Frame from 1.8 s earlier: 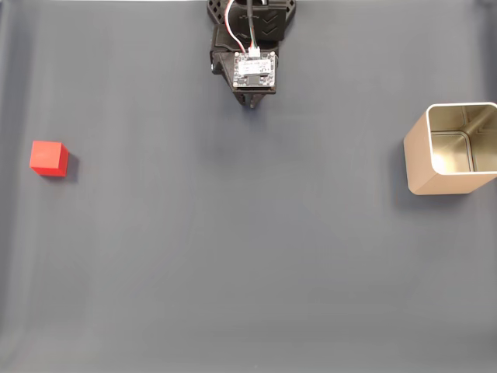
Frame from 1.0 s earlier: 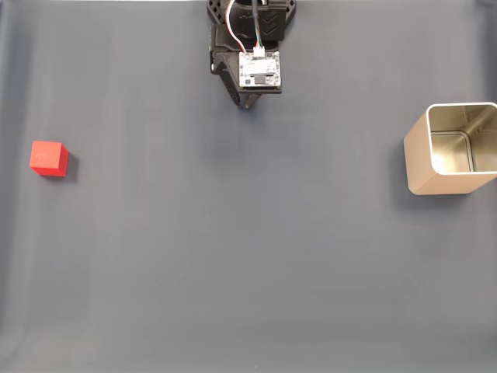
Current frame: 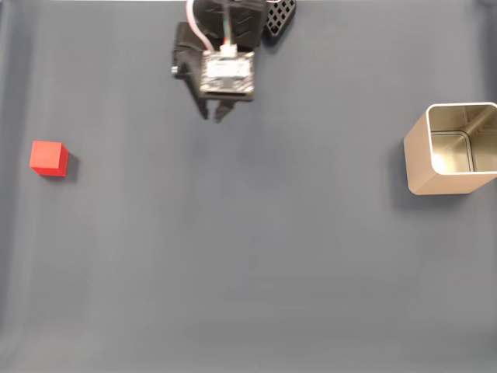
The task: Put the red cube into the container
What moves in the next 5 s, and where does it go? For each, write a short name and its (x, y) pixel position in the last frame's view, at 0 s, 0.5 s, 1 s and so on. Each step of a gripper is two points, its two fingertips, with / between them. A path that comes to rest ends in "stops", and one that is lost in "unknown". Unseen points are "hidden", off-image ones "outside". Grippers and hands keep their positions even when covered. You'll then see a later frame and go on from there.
red cube: (50, 159) (50, 159) (50, 159) (50, 159) (50, 159) (50, 159) (50, 159) (47, 158) (53, 159) (172, 189) (348, 161)
gripper: (208, 115)/(208, 115) (120, 115)/(122, 116) (40, 130)/(54, 137) (10, 145)/(77, 172) (12, 144)/(79, 172) (18, 153)/(82, 180) (20, 156)/(78, 182) (23, 160)/(53, 172) (42, 166)/(60, 172) (151, 197)/(172, 200) (332, 172)/(352, 165)

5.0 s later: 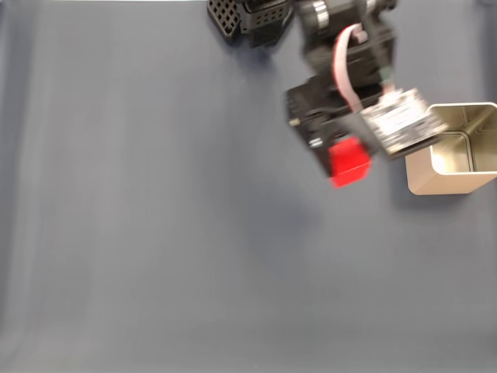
red cube: (348, 161) (391, 151) (434, 141) (478, 131) (463, 137) (448, 142) (433, 148) stops
gripper: (332, 172)/(352, 165) (437, 152)/(456, 140) (467, 138)/(485, 126) (469, 137)/(487, 124) (470, 137)/outside (473, 133)/outside (475, 133)/outside (448, 162)/(452, 160) (281, 177)/(281, 177) (230, 136)/(230, 136) (234, 122)/(234, 122)

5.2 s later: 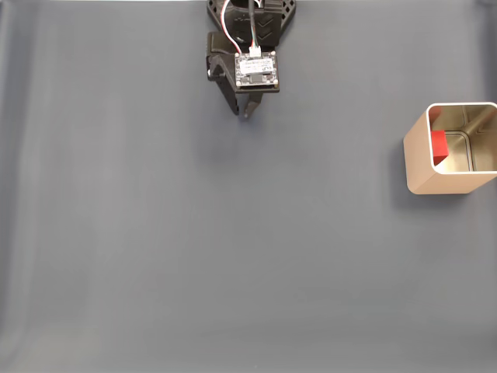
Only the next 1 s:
gripper: (237, 112)/(237, 112) (237, 95)/(237, 95) (237, 96)/(237, 96)

